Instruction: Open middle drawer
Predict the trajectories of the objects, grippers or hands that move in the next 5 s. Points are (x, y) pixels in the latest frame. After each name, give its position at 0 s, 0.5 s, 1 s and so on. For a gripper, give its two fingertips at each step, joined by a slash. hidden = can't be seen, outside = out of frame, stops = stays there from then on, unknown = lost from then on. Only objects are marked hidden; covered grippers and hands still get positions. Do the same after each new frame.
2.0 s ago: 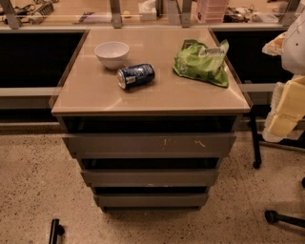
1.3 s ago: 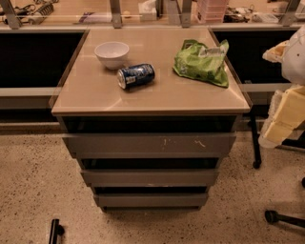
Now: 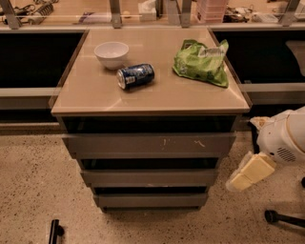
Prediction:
robot gripper: (230, 188)/(251, 120) (218, 202)/(240, 146) (204, 212)/(228, 169) (204, 202)/(219, 177) (205, 196)/(214, 181) (207, 191)/(210, 185) (202, 188)/(204, 184) (191, 187)/(193, 184) (189, 184)/(191, 181) (190, 178)/(192, 175) (192, 165)/(194, 163)

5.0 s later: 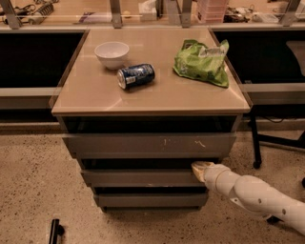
gray drawer: (150, 173) (150, 173) (150, 173) (150, 173) (150, 173) (150, 174) (150, 175) (149, 179) (149, 182) (149, 185) (149, 185)
robot gripper: (192, 165)/(194, 163) (189, 166)/(192, 164) (184, 165)/(187, 163) (184, 163)/(187, 161) (187, 161)/(190, 159) (188, 163)/(190, 161) (188, 164)/(190, 162) (187, 172)/(189, 169) (186, 179)/(188, 177) (185, 185)/(188, 183) (186, 188)/(188, 185)

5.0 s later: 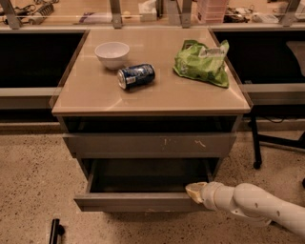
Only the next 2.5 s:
gray drawer: (149, 185) (149, 188) (149, 193) stops
robot gripper: (186, 188)/(188, 185) (187, 194)/(189, 191) (186, 199)/(188, 196) (186, 199)/(188, 196) (182, 203)/(192, 193) (179, 207)/(205, 179)

